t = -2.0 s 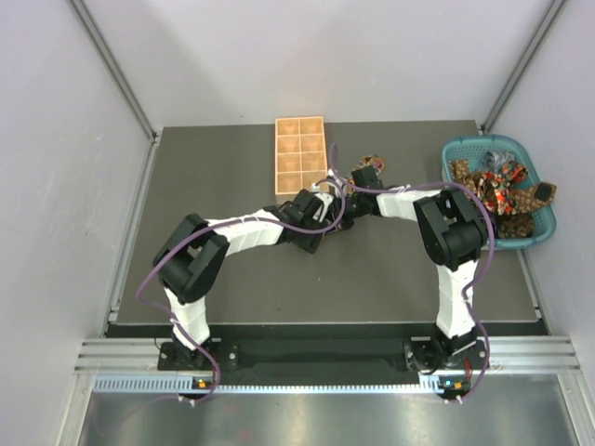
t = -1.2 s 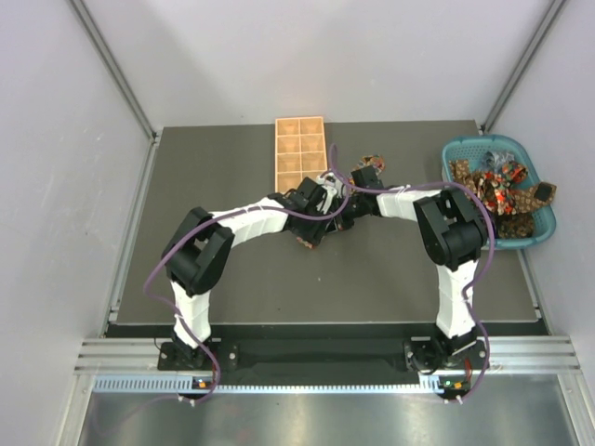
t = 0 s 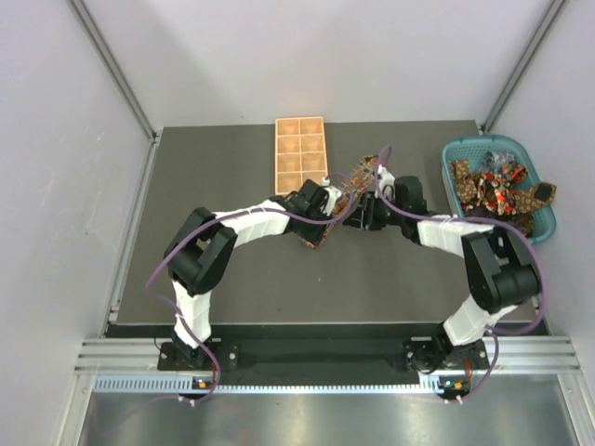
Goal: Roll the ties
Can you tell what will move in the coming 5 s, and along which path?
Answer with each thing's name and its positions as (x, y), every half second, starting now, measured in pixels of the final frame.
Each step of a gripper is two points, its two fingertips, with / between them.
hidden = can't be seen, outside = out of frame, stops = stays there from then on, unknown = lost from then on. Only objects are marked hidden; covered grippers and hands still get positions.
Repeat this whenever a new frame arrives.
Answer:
robot's left gripper: (309, 235)/(318, 240) (305, 235)/(314, 241) (306, 236)/(314, 241) (307, 237)/(315, 242) (306, 236)/(315, 242) (307, 236)/(315, 243) (304, 234)/(320, 246) (298, 198)/(325, 213) (233, 190)/(261, 183) (212, 197)/(233, 180) (218, 213)/(238, 197)
robot's right gripper: (343, 222)/(350, 221) (327, 253)/(335, 247) (300, 263)/(306, 254) (298, 252)/(304, 240) (305, 243)/(310, 231) (310, 239)/(313, 231) (311, 238)/(313, 232) (311, 237)/(313, 232) (313, 236)/(315, 231) (312, 233)/(316, 228) (307, 238)/(312, 233)

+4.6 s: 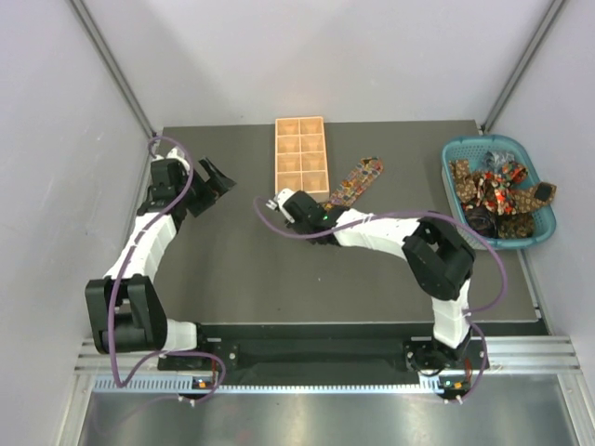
colorful patterned tie: (341, 201) (336, 208) (331, 215) (326, 222) stops
robot's left gripper: (214, 201)/(235, 184) (220, 215)/(240, 198) (244, 226)/(269, 218) (262, 232)/(290, 237) (282, 235)/(307, 251) (289, 240)/(311, 259) (291, 241)/(309, 257) (295, 245)/(306, 255) (293, 242)/(308, 257) (294, 244)/(306, 254) (299, 243)/(308, 251)
robot's right gripper: (312, 231)/(316, 226) (304, 244)/(309, 240) (301, 252)/(304, 250) (301, 250)/(303, 249) (299, 249)/(302, 249) (299, 248)/(302, 248) (300, 248)/(302, 248) (300, 246)/(305, 245) (301, 244)/(304, 244) (301, 245)/(304, 245) (306, 237)/(313, 236)

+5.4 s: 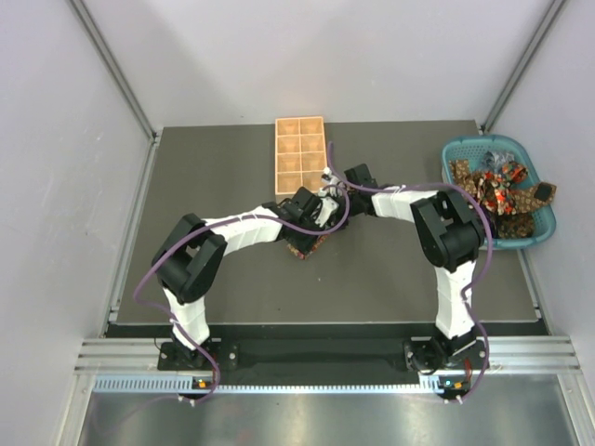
robot's left gripper: (300, 243)/(308, 250) (296, 246)/(305, 253) (294, 247)/(303, 254) (294, 248)/(303, 255) (293, 248)/(304, 256) (293, 249)/(304, 257) (291, 250)/(305, 260) (288, 251)/(304, 264) (289, 252)/(302, 263) (288, 255)/(299, 263) (284, 252)/(303, 268)
robot's right gripper: (309, 232)/(316, 233) (316, 222)/(323, 223) (343, 215)/(350, 217) (337, 245)/(344, 243) (315, 278)/(322, 271) (283, 283)/(290, 273) (288, 262)/(294, 251) (295, 255)/(300, 243) (295, 255)/(300, 242) (292, 258)/(296, 244) (290, 261)/(293, 247)

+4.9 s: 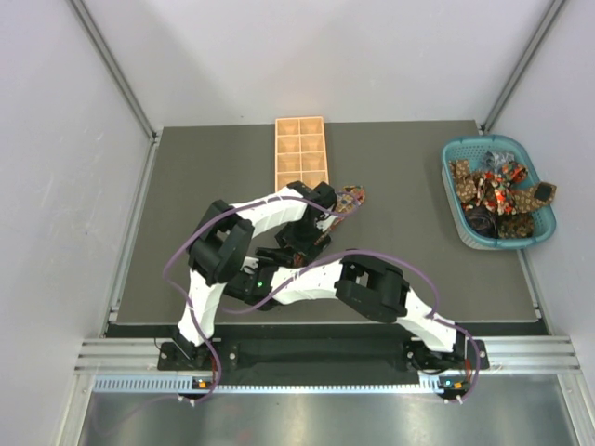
robot's left gripper: (284, 253)/(303, 268) (281, 241)/(302, 257) (285, 245)/(300, 257) (287, 254)/(299, 263) (287, 253)/(300, 263) (294, 233)/(315, 248) (241, 197)/(270, 195) (220, 207)/(247, 196) (222, 222)/(247, 210) (236, 227)/(261, 219) (267, 229)/(293, 236)
robot's right gripper: (290, 261)/(293, 247) (290, 261)/(292, 247) (290, 261)/(292, 247) (290, 260)/(294, 245) (293, 257)/(297, 248) (294, 255)/(297, 248) (302, 246)/(306, 241) (296, 250)/(299, 245) (293, 252)/(296, 247) (296, 246)/(298, 244) (298, 243)/(300, 242)

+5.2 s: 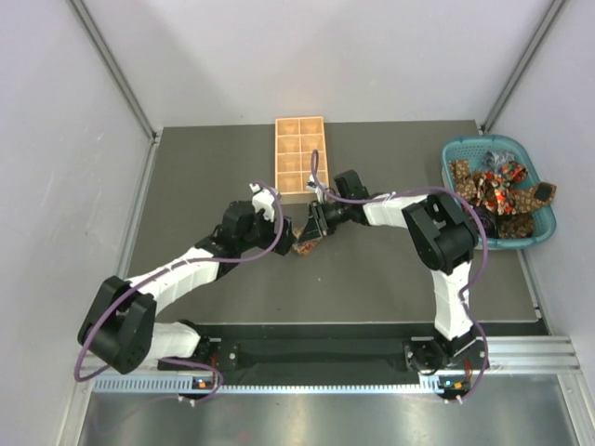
robot's left gripper: (271, 227)/(295, 238) (285, 231)/(305, 247) (291, 230)/(308, 247) (293, 236)/(307, 250) (298, 241)/(306, 249) stops
robot's right gripper: (299, 242)/(301, 241) (301, 241)/(303, 240) (301, 241)/(303, 240) (301, 241)/(303, 240) (302, 240)/(305, 239) (306, 239)/(310, 237) (311, 237)/(318, 235) (326, 233)/(333, 234) (342, 227)/(350, 227) (357, 220)/(368, 218) (324, 264)/(333, 256)

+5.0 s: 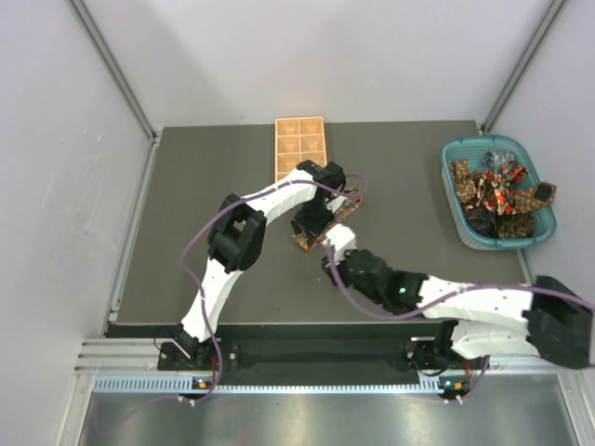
robot's left gripper: (298, 240)/(307, 246) (297, 240)/(306, 247) (297, 240)/(305, 247) (296, 239)/(306, 247) (292, 234)/(307, 246) (297, 200)/(315, 213) (274, 193)/(297, 202) (236, 190)/(264, 185) (223, 208)/(246, 193) (234, 212)/(256, 200) (273, 216)/(298, 218)
robot's right gripper: (324, 264)/(333, 256) (290, 256)/(298, 247) (289, 247)/(294, 236) (301, 243)/(305, 235) (302, 242)/(305, 236) (304, 239)/(307, 233) (305, 238)/(309, 232) (306, 236)/(310, 230) (308, 233)/(312, 228) (310, 227)/(315, 223) (314, 223)/(317, 222)

